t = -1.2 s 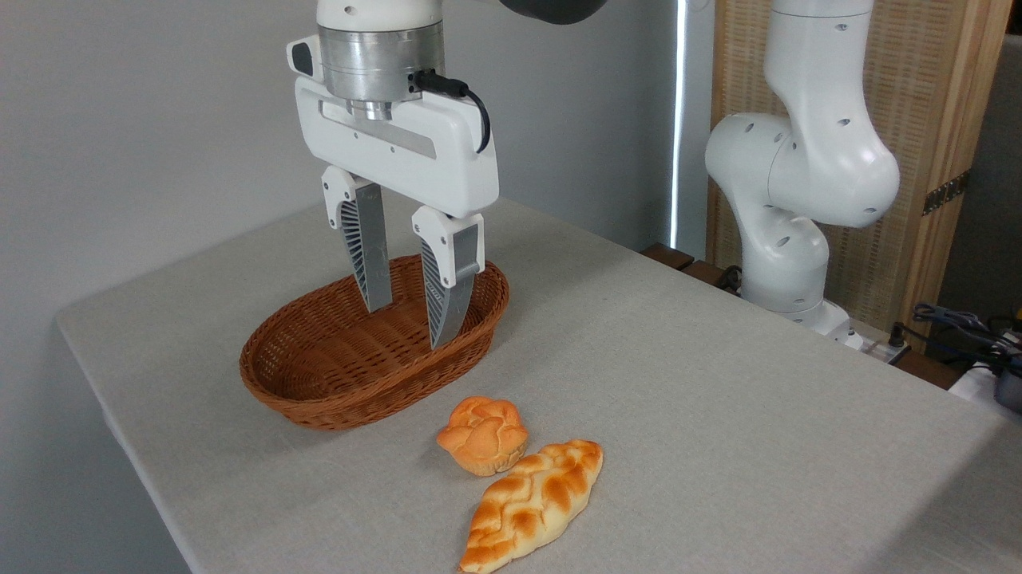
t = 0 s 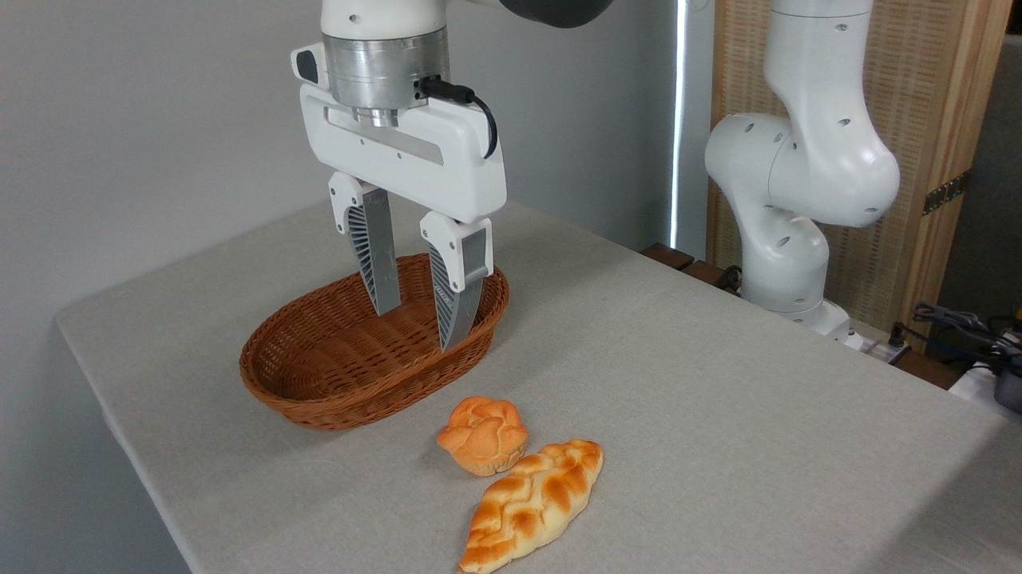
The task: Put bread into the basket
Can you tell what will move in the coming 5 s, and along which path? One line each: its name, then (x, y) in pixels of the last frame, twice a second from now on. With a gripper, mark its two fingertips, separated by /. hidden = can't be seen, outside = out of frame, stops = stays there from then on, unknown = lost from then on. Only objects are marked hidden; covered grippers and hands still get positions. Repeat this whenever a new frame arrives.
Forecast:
round orange bread roll: (484, 435) (484, 435) (484, 435) (484, 435) (484, 435) (484, 435) (483, 433) (476, 426) (461, 414) (445, 403) (389, 347)
robot gripper: (388, 311)/(453, 346) (388, 312)/(453, 348) (388, 312)/(453, 348) (409, 340)/(469, 377) (436, 373)/(488, 415) (456, 403)/(502, 444) (463, 417)/(506, 454) (462, 414)/(499, 447) (451, 403)/(480, 429) (440, 393)/(462, 410) (386, 342)/(405, 354)

